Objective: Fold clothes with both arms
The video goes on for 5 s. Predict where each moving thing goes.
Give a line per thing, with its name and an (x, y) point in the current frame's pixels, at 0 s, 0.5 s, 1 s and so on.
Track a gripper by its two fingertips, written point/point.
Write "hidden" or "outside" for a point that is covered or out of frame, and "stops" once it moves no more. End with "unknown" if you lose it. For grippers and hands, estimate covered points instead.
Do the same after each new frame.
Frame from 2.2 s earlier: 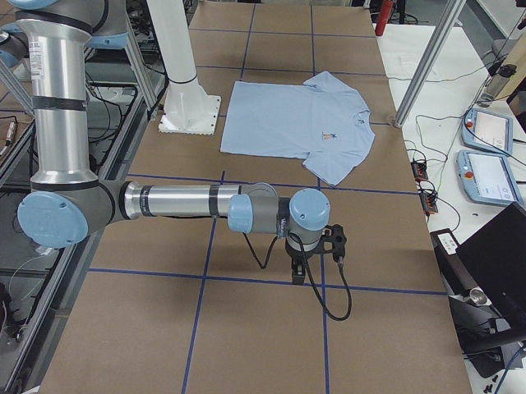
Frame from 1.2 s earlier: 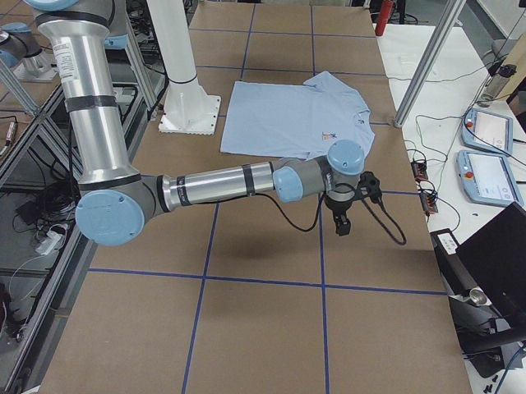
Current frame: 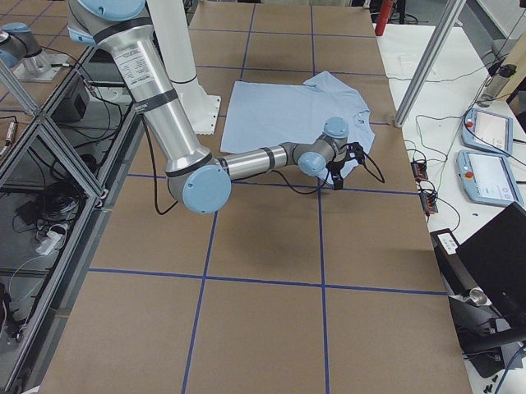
robot's left gripper: outside outside outside outside outside outside outside outside outside (323, 1)/(322, 7) (320, 40)/(323, 46)
robot's right gripper: (330, 172)/(336, 189) (330, 173)/(336, 189) (330, 175)/(335, 189) (331, 175)/(336, 188) (333, 179)/(335, 184) (334, 179)/(334, 179) (329, 158)/(329, 159) (334, 129)/(334, 129) (339, 122)/(341, 131) (336, 111)/(338, 125) (329, 113)/(329, 127)

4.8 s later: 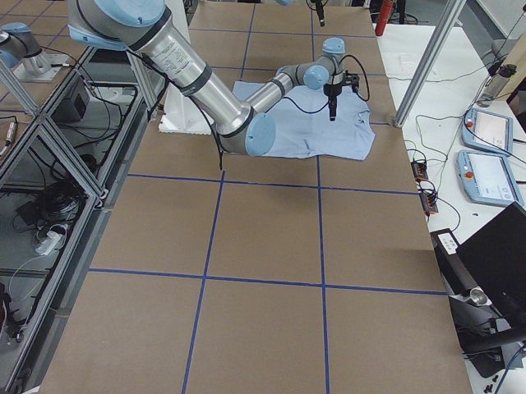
robot's left gripper: (320, 21)/(322, 27) (324, 56)/(328, 63) (326, 65)/(330, 73) (323, 71)/(327, 78) (323, 71)/(326, 78) (324, 71)/(327, 77) (325, 73)/(326, 77) (325, 73)/(326, 73) (333, 81)/(334, 81) (342, 99)/(342, 99) (339, 96)/(344, 102)
robot's right gripper: (331, 108)/(332, 121) (329, 118)/(330, 131) (328, 121)/(330, 135) (328, 122)/(330, 135) (328, 121)/(330, 135) (328, 121)/(330, 135) (328, 122)/(330, 135) (328, 122)/(330, 136) (328, 123)/(330, 136) (327, 127)/(329, 141) (327, 130)/(329, 145)

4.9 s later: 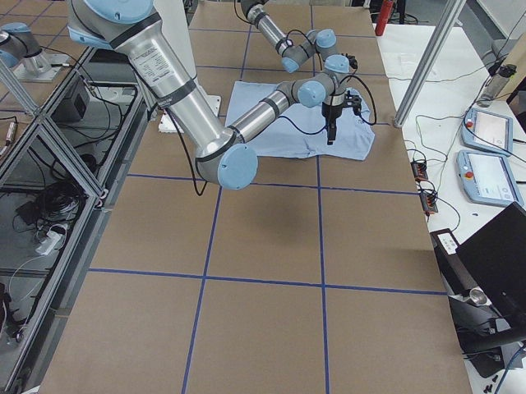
robot's left gripper: (340, 97)/(343, 103) (326, 89)/(330, 96) (308, 66)/(308, 74) (295, 50)/(294, 57) stops
robot's right gripper: (327, 130)/(329, 144) (320, 130)/(321, 144) (291, 130)/(288, 146) (251, 136)/(246, 150) (234, 140)/(230, 154) (231, 142)/(226, 155) (227, 148)/(225, 154) (225, 151)/(224, 153) (225, 147)/(221, 156) (224, 149)/(220, 157) (222, 153)/(222, 154)

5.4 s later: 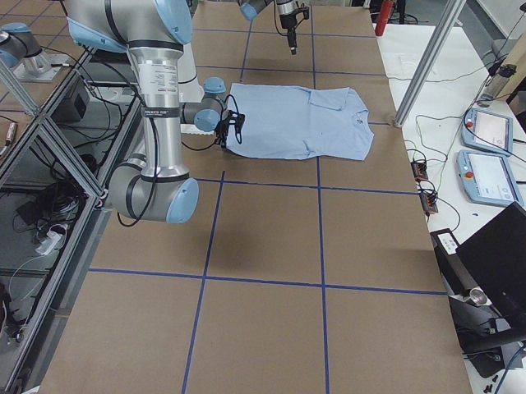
light blue T-shirt: (297, 121) (298, 121) (299, 121) (299, 121) (300, 121) (300, 121) (300, 121) (298, 120) (294, 120) (284, 120) (287, 120)
robot's left gripper: (295, 49)/(293, 56) (274, 63)/(277, 68) (243, 79)/(247, 87) (235, 80)/(239, 89) (234, 80)/(238, 89) (234, 82)/(236, 89) (234, 86)/(235, 88) (234, 85)/(234, 85) (231, 75)/(231, 76) (221, 69)/(221, 69) (224, 68)/(224, 68)
robot's right gripper: (224, 147)/(224, 148) (231, 139)/(230, 139) (234, 137)/(234, 138) (235, 137)/(235, 138) (236, 137)/(236, 137) (237, 137)/(237, 137) (237, 137)/(237, 137) (237, 136)/(237, 137) (227, 132)/(227, 133) (207, 128)/(207, 128) (215, 127)/(215, 128)

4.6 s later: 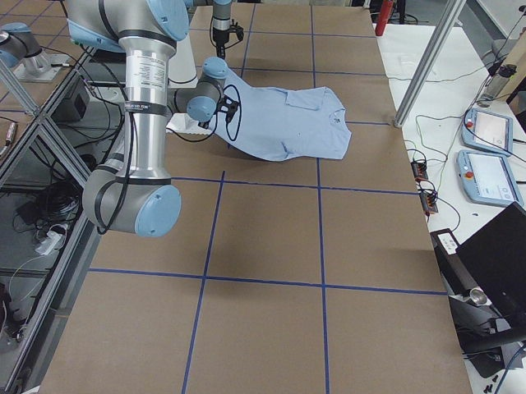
light blue T-shirt: (281, 120) (289, 120) (297, 120) (306, 119) (308, 120) (310, 122) (312, 122) stops
robot's left gripper: (220, 68)/(220, 68) (230, 67)/(230, 67) (265, 65)/(265, 65) (293, 59)/(293, 60) (314, 71)/(314, 71) (323, 79)/(324, 79) (326, 81)/(327, 81) (327, 81)/(328, 81) (328, 81)/(328, 82) stops
robot's right gripper: (206, 127)/(205, 128) (225, 127)/(225, 127) (271, 130)/(270, 131) (303, 130)/(303, 130) (332, 133)/(332, 134) (341, 140)/(341, 141) (344, 142)/(344, 142) (348, 142)/(347, 143) (348, 142)/(348, 143) (345, 142)/(344, 143) (347, 136)/(343, 148)

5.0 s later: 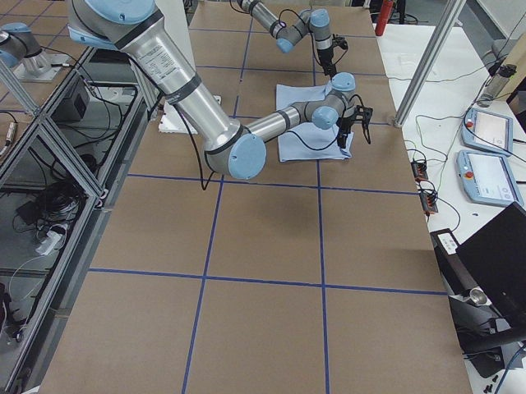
light blue T-shirt: (314, 123) (314, 123) (314, 123) (314, 123) (314, 123) (307, 126) (289, 134) (271, 142) (263, 145) stops
robot's left gripper: (327, 77)/(332, 83) (326, 73)/(333, 80) (326, 73)/(333, 80) (326, 73)/(333, 80) (326, 73)/(332, 80) (326, 73)/(332, 79) (326, 73)/(332, 79) (326, 72)/(332, 78) (322, 71)/(328, 77) (287, 82)/(295, 87) (257, 96)/(266, 103)
robot's right gripper: (347, 135)/(342, 148) (322, 136)/(318, 153) (301, 144)/(297, 160) (295, 147)/(291, 161) (290, 150)/(287, 162) (282, 160)/(282, 161) (267, 160)/(267, 161) (222, 161)/(222, 161) (205, 149)/(202, 157) (244, 126)/(238, 144) (263, 119)/(257, 137)

